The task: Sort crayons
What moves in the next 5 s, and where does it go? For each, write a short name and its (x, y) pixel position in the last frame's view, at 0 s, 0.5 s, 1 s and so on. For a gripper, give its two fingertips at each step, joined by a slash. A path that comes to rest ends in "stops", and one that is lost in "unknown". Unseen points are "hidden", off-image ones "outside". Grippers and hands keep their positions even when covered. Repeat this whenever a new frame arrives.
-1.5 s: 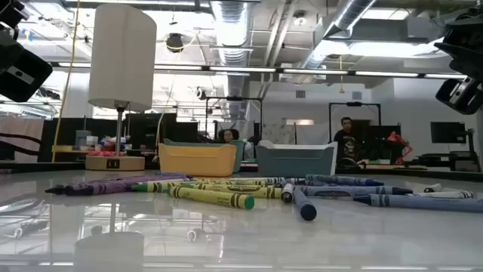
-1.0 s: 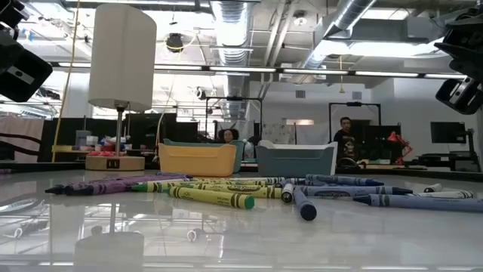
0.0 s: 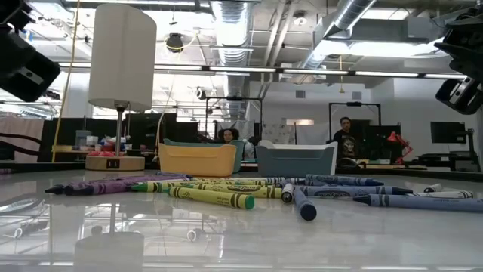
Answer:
robot's left gripper: outside (72, 60)/(45, 21) (106, 84)/(106, 58) (105, 86)/(108, 59) (107, 5)/outside outside outside outside outside (113, 4)/outside (112, 6)/outside
robot's right gripper: (444, 38)/(434, 56) (444, 38)/(434, 56) (431, 44)/(422, 61) (394, 48)/(390, 62) outside outside (460, 45)/(435, 54) (465, 121)/(420, 120) outside/(446, 131) outside/(454, 149) (474, 186)/(432, 178)

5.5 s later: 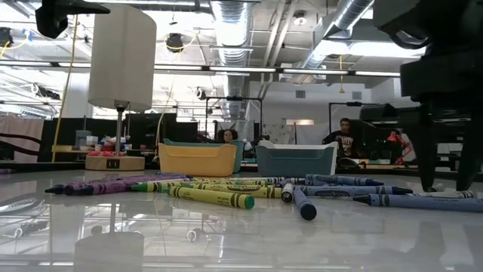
white crayon: (435, 189) (445, 190) (423, 165) (329, 114) (294, 122) (298, 147) hidden hidden hidden hidden hidden
robot's left gripper: (112, 6)/outside (112, 6)/outside (112, 6)/outside (112, 6)/outside (112, 7)/outside (112, 11)/outside (111, 15)/outside stops
robot's right gripper: (458, 199)/(427, 194) (439, 196)/(437, 196) (402, 159)/(402, 159) (297, 91)/(297, 91) (292, 126)/(293, 126) (296, 148)/(296, 148) (300, 163)/(300, 163) (299, 164)/(299, 163) (289, 143)/(289, 142) (277, 94)/(275, 96) (254, 82)/(253, 83)

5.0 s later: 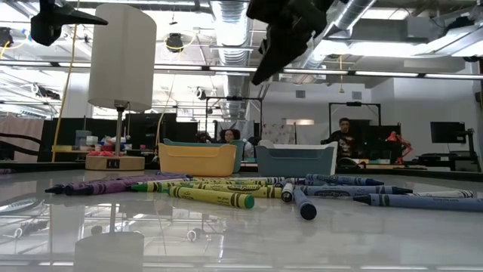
white crayon: (260, 180) (260, 180) (260, 180) (260, 180) (260, 180) (260, 180) (260, 180) (259, 180) (248, 155) (266, 109) (292, 127)
robot's right gripper: (254, 82)/(253, 83) (247, 119)/(246, 119) (251, 151)/(248, 150) (256, 160)/(250, 158) (261, 169)/(255, 166) (265, 178)/(259, 175) (269, 194)/(264, 190) (268, 193)/(267, 193) (256, 154)/(256, 154) (271, 110)/(271, 110) (297, 129)/(297, 129)

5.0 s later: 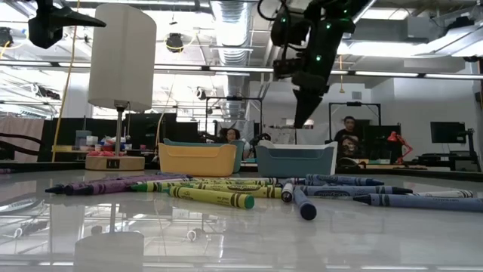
white crayon: (292, 127) (295, 155) hidden hidden hidden hidden hidden hidden hidden hidden hidden
white crayon: (317, 181) (317, 181) (317, 181) (317, 181) (317, 181) (317, 181) (317, 181) (317, 181) (317, 181) (316, 178) (312, 167)
robot's right gripper: (297, 129)/(297, 129) (300, 160)/(300, 160) (294, 159)/(294, 159) (291, 125)/(291, 126) (318, 90)/(318, 93) (347, 126)/(346, 128) (332, 151)/(332, 151) (328, 157)/(326, 158) (335, 188)/(331, 185) stops

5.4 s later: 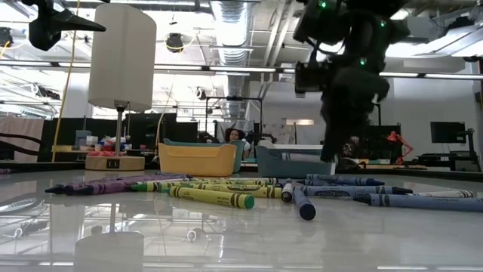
white crayon: (309, 158) (294, 124) (294, 133) hidden hidden hidden hidden hidden hidden hidden hidden
robot's right gripper: (323, 159)/(323, 159) (298, 119)/(298, 119) (300, 135)/(300, 135) (302, 157)/(302, 157) (304, 168)/(305, 167) (304, 167)/(304, 166) (280, 107)/(280, 108) (255, 80)/(255, 81) (247, 117)/(246, 118) (253, 158)/(250, 157) (257, 179)/(252, 175)

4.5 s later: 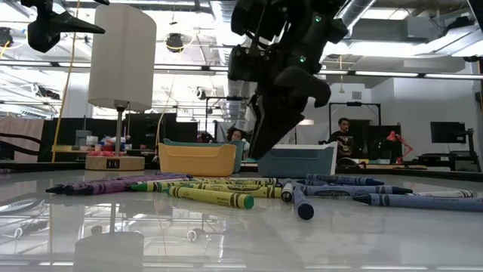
white crayon: (253, 181) (253, 181) (254, 181) (254, 181) (255, 172) (257, 132) (269, 121) (288, 125) (295, 130) (297, 138) (297, 151)
robot's right gripper: (253, 158)/(250, 157) (257, 179)/(252, 175) (263, 189)/(260, 186) (264, 189)/(263, 188) (263, 173)/(263, 172) (262, 130)/(262, 130) (273, 117)/(273, 117) (299, 127)/(299, 127) (305, 130)/(305, 130) (298, 134)/(298, 134) (305, 154)/(305, 154)

